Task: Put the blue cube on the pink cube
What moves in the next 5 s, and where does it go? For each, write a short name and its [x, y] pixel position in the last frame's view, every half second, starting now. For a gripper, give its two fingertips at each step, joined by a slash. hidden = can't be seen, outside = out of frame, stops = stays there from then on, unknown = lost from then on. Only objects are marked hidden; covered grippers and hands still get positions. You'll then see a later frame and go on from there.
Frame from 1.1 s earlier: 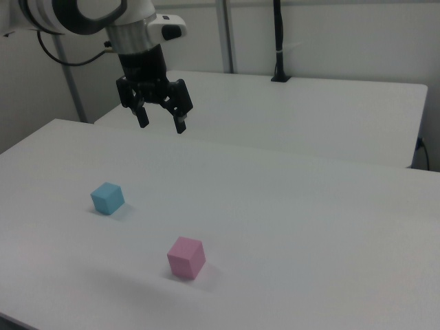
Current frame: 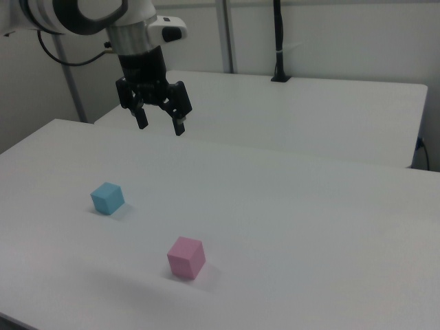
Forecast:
blue cube: [107, 199] [107, 199] [107, 199] [107, 199] [107, 199] [108, 198] [109, 196] [138, 197] [164, 202] [172, 218] [180, 234]
gripper: [180, 133]/[147, 128] [175, 133]/[142, 127] [132, 147]/[98, 143] [113, 177]/[85, 168] [111, 193]/[89, 185] [118, 197]/[99, 190] [115, 194]/[104, 190] [144, 176]/[130, 172] [177, 207]/[160, 203] [187, 235]/[169, 230] [194, 236]/[173, 231]

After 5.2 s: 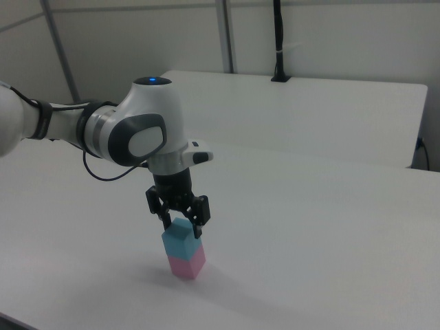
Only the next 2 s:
gripper: [198, 236]/[171, 230] [199, 221]/[167, 213] [168, 158]/[140, 148] [173, 119]/[141, 112] [180, 121]/[148, 115]

